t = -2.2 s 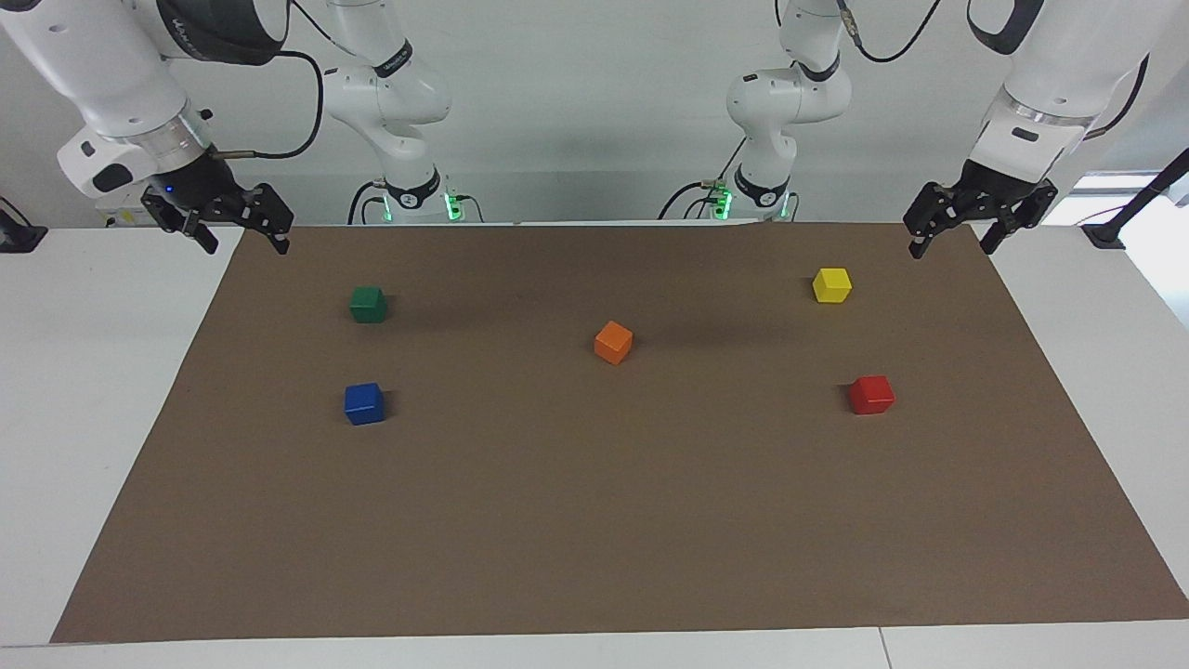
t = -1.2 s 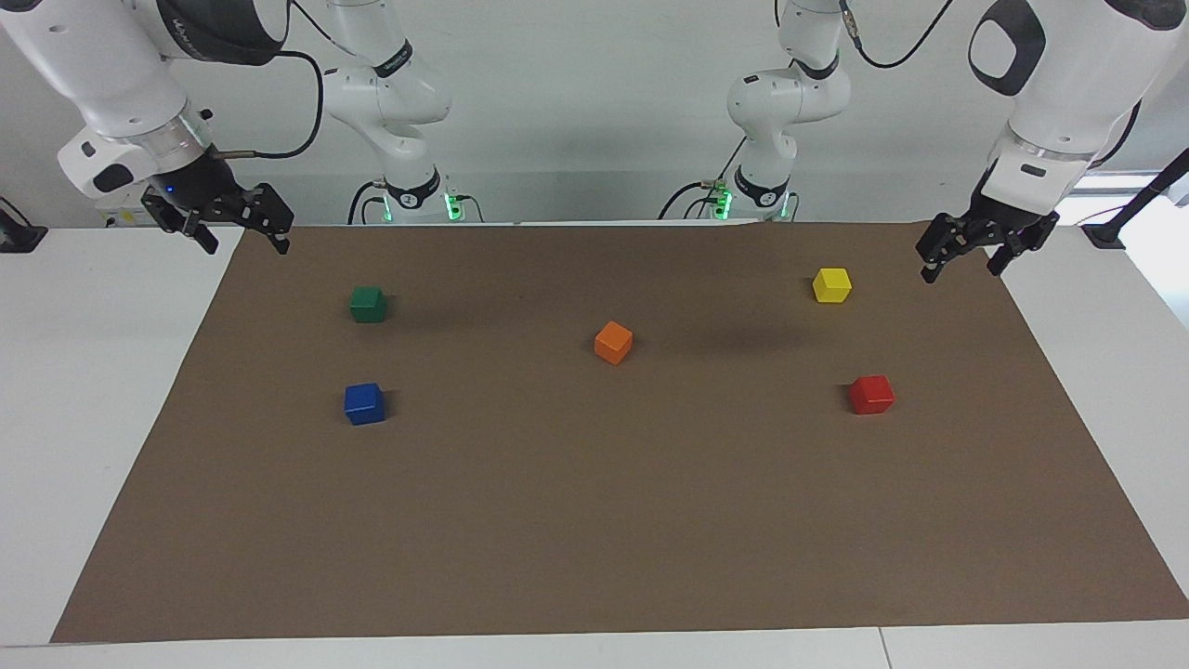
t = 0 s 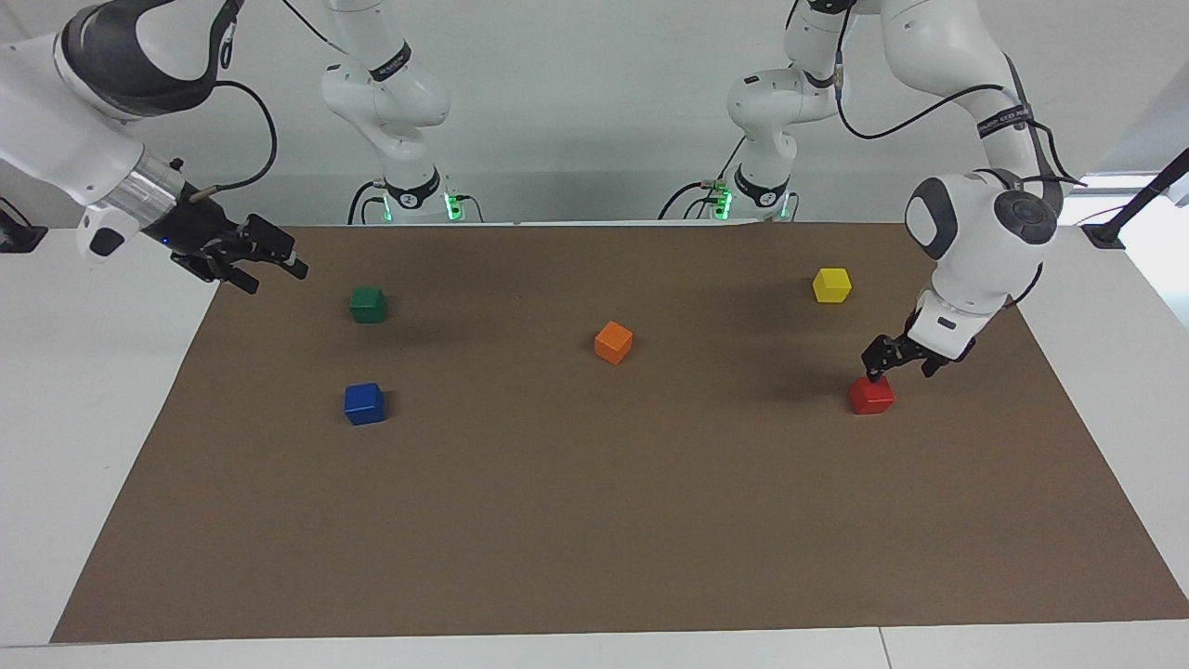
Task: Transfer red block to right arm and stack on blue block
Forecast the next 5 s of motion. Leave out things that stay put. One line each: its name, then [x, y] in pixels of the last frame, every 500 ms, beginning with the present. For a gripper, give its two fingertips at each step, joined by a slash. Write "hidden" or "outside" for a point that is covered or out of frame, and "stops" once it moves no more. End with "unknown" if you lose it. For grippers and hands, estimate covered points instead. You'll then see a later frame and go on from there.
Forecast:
red block: [871, 394] [871, 394] [871, 394] [871, 394] [871, 395] [879, 397] [831, 348] [706, 281] [621, 279] [588, 285] [557, 283]
robot's left gripper: [870, 381]/[920, 376] [852, 390]/[899, 385] [849, 395]/[895, 390] [847, 401]/[894, 396] [848, 406]/[884, 402] [864, 411]/[889, 406] [829, 364]/[844, 348] [693, 283]/[699, 261] [606, 310]/[599, 284] [578, 319]/[571, 292] [548, 302]/[545, 277]
robot's right gripper: [259, 289]/[304, 275] [312, 318]/[333, 300] [372, 314]/[361, 294] [411, 326]/[391, 302] [413, 336]/[393, 299] [445, 323]/[418, 290] [475, 317]/[448, 286] [491, 316]/[464, 287] [491, 317]/[464, 287] [503, 318]/[476, 289] [523, 321]/[500, 293]

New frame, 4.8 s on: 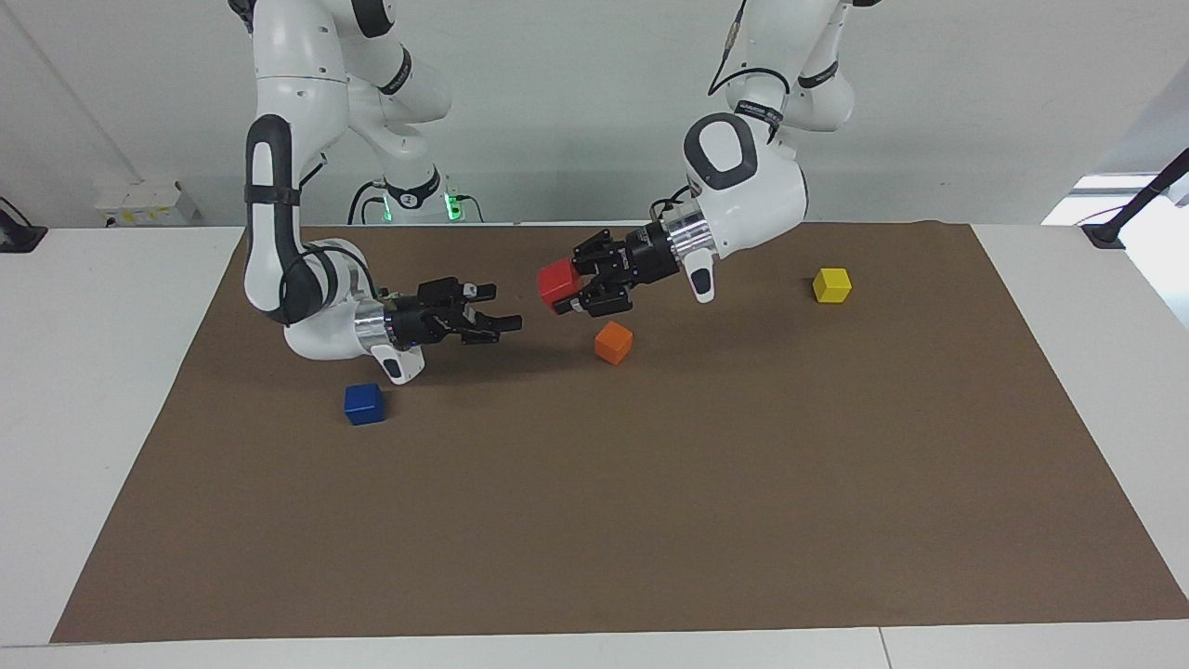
red block: [559, 284] [553, 281] [543, 292] [541, 303] stops
robot's left gripper: [553, 305]/[549, 280] [547, 307]/[543, 282] [531, 320]/[526, 293] [535, 327]/[530, 301] stops
robot's right gripper: [521, 321]/[497, 292] [526, 322]/[503, 294] [542, 323]/[520, 296] [548, 334]/[531, 307] [546, 328]/[529, 299] [533, 330]/[517, 295] [525, 334]/[509, 298] [536, 337]/[525, 302] [539, 333]/[531, 307] stops

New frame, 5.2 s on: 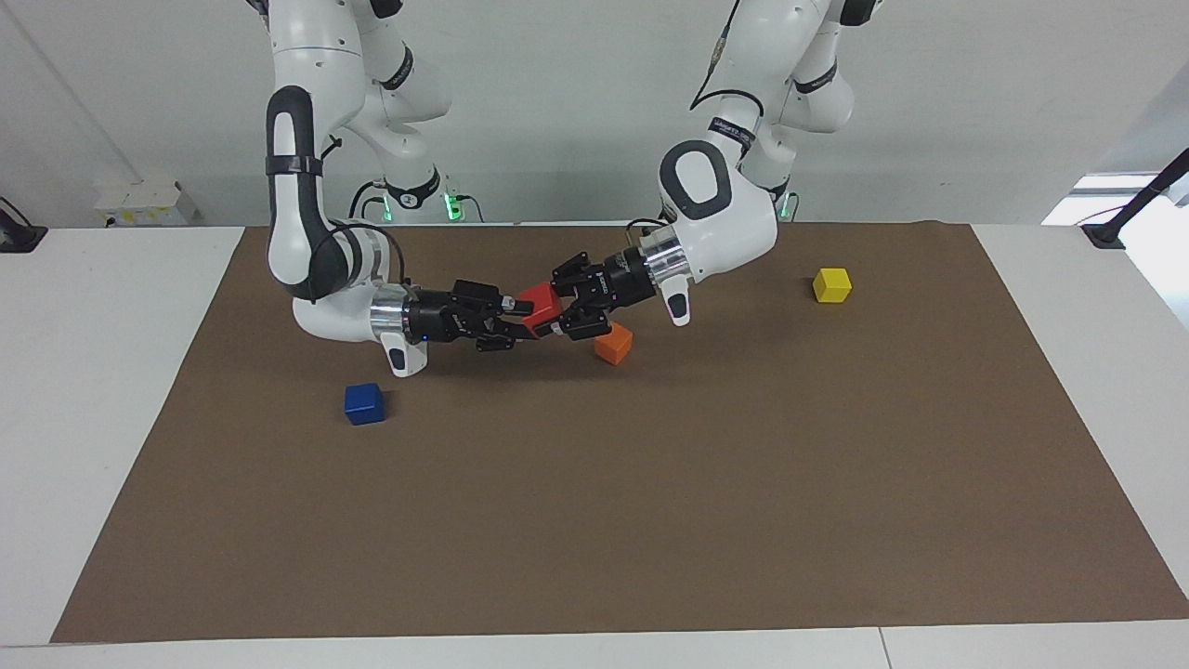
red block: [541, 307] [541, 310] [547, 309] [547, 314] [520, 321] [456, 334] [364, 340] [325, 345] [319, 360] [327, 378] [331, 378]
robot's left gripper: [535, 330]/[529, 304] [537, 333]/[530, 298] [542, 336]/[533, 291] [587, 341]/[581, 295] [694, 340]/[694, 297] [772, 343]/[791, 313] [822, 341]/[865, 327] [871, 323]/[922, 313] [907, 269]/[965, 261] stops
robot's right gripper: [540, 331]/[533, 310] [541, 333]/[534, 312] [548, 332]/[542, 311] [544, 336]/[539, 316] [522, 339]/[525, 324] [447, 347]/[460, 341] [341, 350]/[370, 348] [296, 351]/[334, 350] [293, 373]/[334, 371] [313, 393]/[351, 391] [313, 382]/[351, 383]

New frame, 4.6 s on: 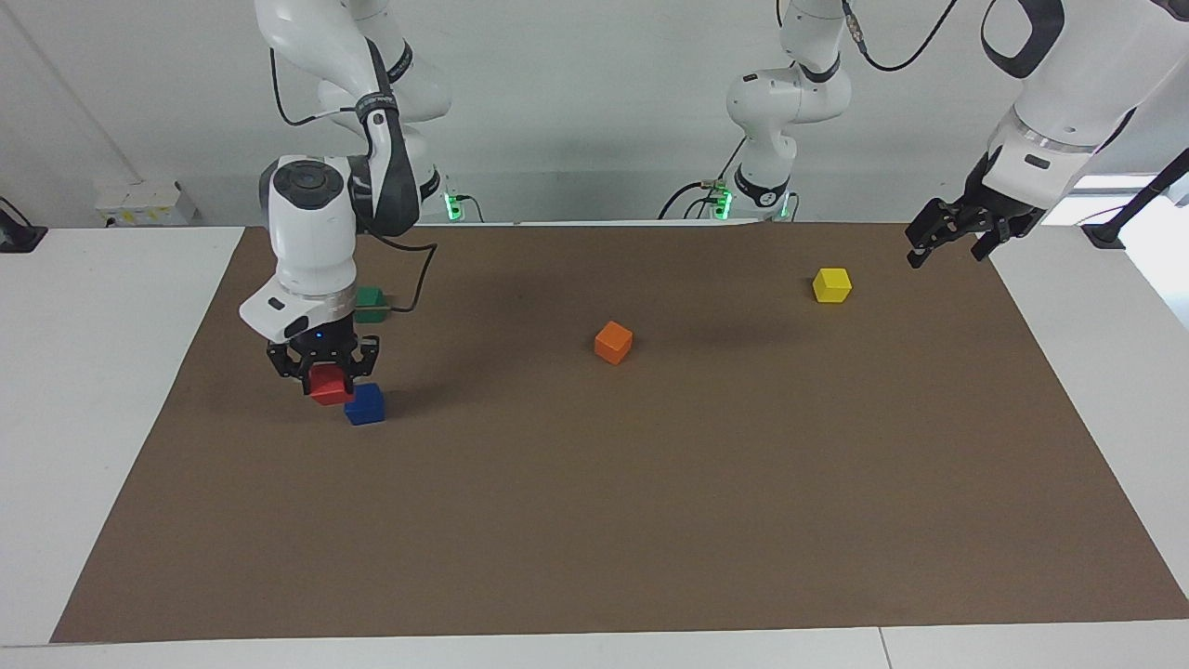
red block: [331, 383] [331, 376] [359, 394] [377, 402] [357, 384] stops
robot's left gripper: [917, 262]/[976, 256] [907, 263]/[965, 257] [902, 259]/[961, 253] stops
robot's right gripper: [311, 391]/[349, 389] [311, 381]/[350, 382] [323, 390]/[361, 396] [360, 405]/[396, 407] [331, 385]/[368, 389] stops

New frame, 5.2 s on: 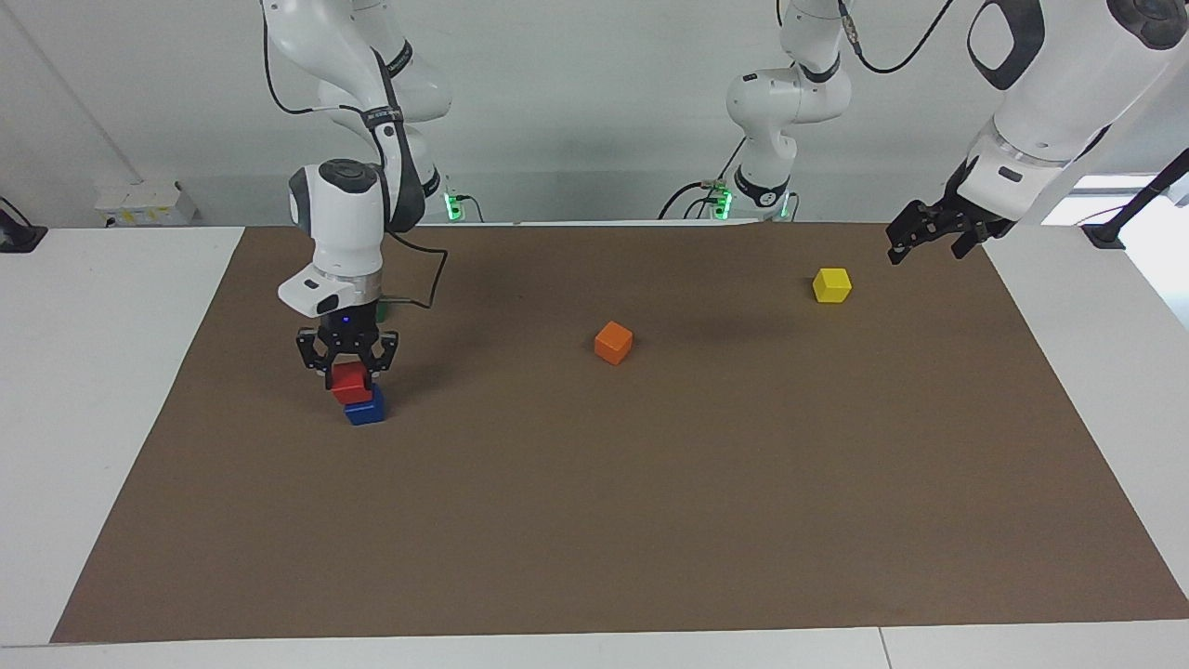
robot's right gripper: [330, 386]/[366, 387] [334, 390]/[369, 390] [333, 390]/[369, 390] [323, 386]/[377, 387] [317, 383]/[376, 386] [315, 366]/[375, 369] [282, 296]/[346, 298] [268, 249]/[329, 250] [225, 253]/[288, 256] [189, 246]/[254, 250] [185, 247]/[250, 252]

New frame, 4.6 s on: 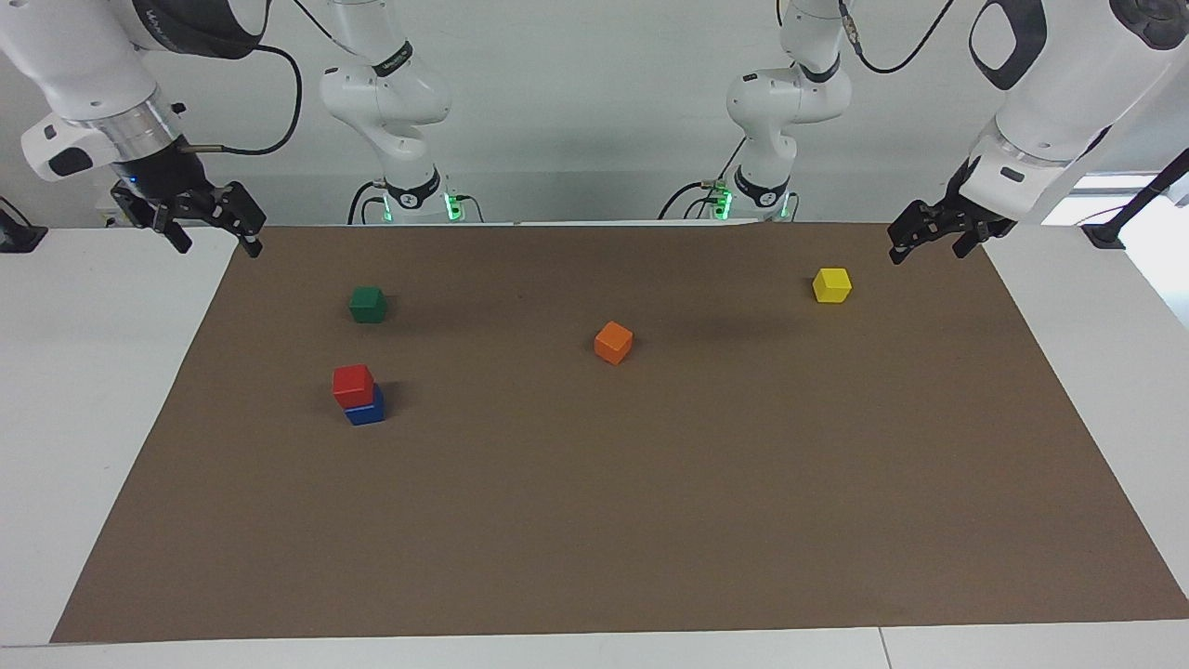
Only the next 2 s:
robot's left gripper: [898, 258]/[957, 252] [898, 258]/[957, 252] [897, 257]/[956, 252] [881, 234]/[938, 228] [890, 248]/[948, 243]
robot's right gripper: [188, 247]/[254, 251] [187, 245]/[251, 249] [193, 242]/[258, 246] [207, 245]/[273, 246] [212, 246]/[279, 246]

